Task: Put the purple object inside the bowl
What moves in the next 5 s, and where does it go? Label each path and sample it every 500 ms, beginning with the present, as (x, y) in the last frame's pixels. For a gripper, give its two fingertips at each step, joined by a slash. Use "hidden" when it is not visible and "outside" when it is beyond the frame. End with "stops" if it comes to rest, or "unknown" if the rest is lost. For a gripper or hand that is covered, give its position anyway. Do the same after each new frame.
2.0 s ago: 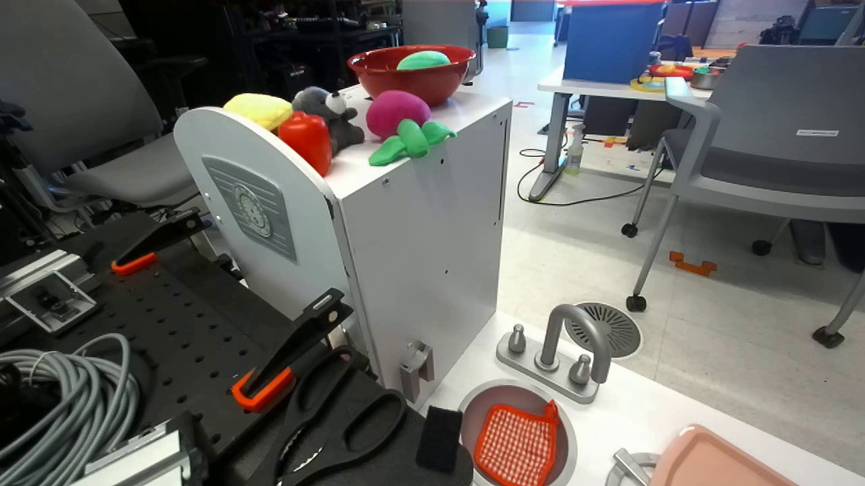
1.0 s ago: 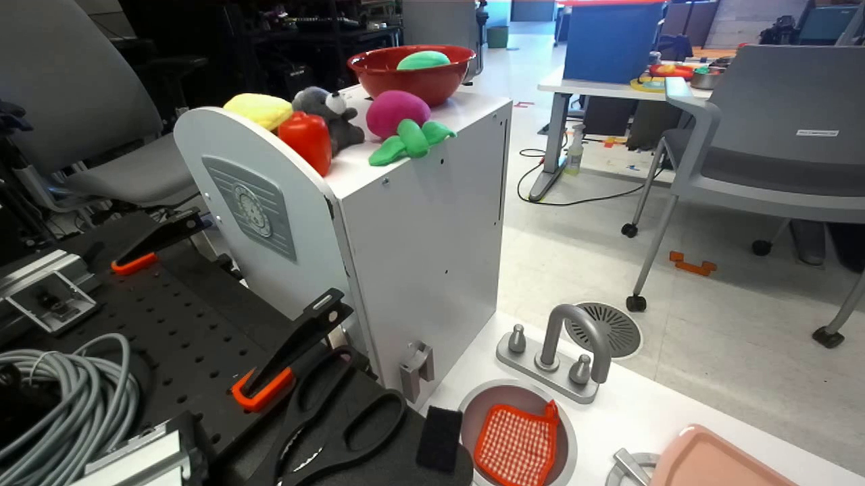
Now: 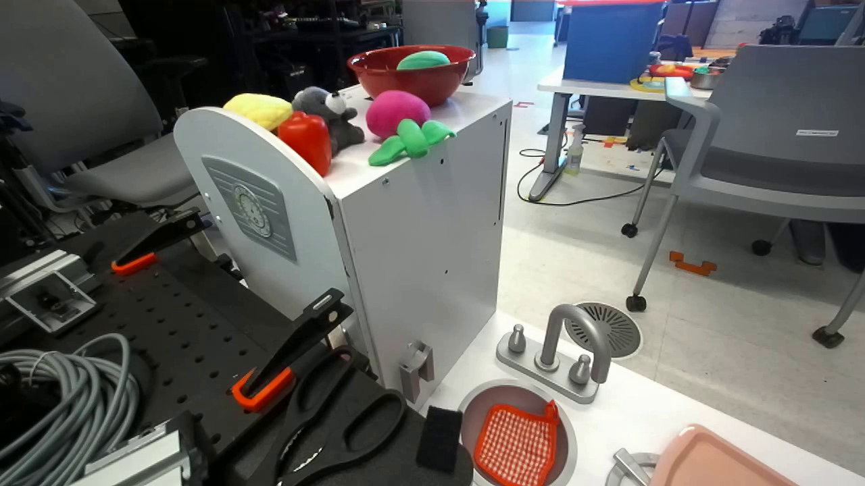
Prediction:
robot gripper: outside outside outside outside outside outside outside outside (358, 32)/(466, 26) (342, 46)/(445, 41) (342, 54)/(445, 47)

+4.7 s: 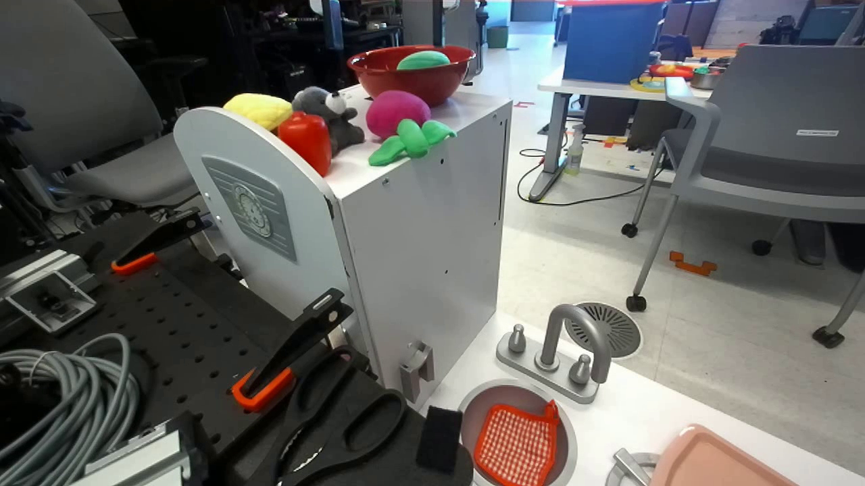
purple plush radish with green leaves: (404, 124) (404, 124) (404, 124) (404, 124) (404, 124) (404, 124) (404, 124) (404, 124) (403, 126) (397, 130) (387, 131)
robot gripper: (337, 50)/(438, 46) (345, 56)/(449, 47) (353, 61)/(459, 48) (359, 65)/(464, 51) (356, 74)/(456, 59) (346, 85)/(441, 72) (339, 92)/(433, 80) (332, 99)/(424, 89) (330, 105)/(422, 99) (341, 110)/(417, 105) (368, 105)/(393, 103)

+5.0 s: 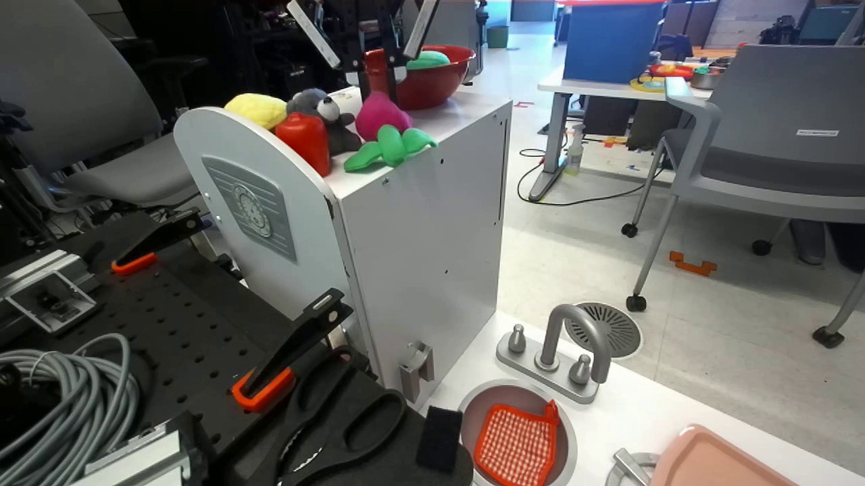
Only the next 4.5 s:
purple plush radish with green leaves: (387, 131) (377, 100) (368, 69) (363, 32) (359, 4) hidden (387, 5) (424, 28) (442, 39) (442, 39)
robot gripper: (368, 105)/(393, 103) (359, 72)/(383, 70) (351, 39)/(373, 38) outside outside outside outside outside outside outside

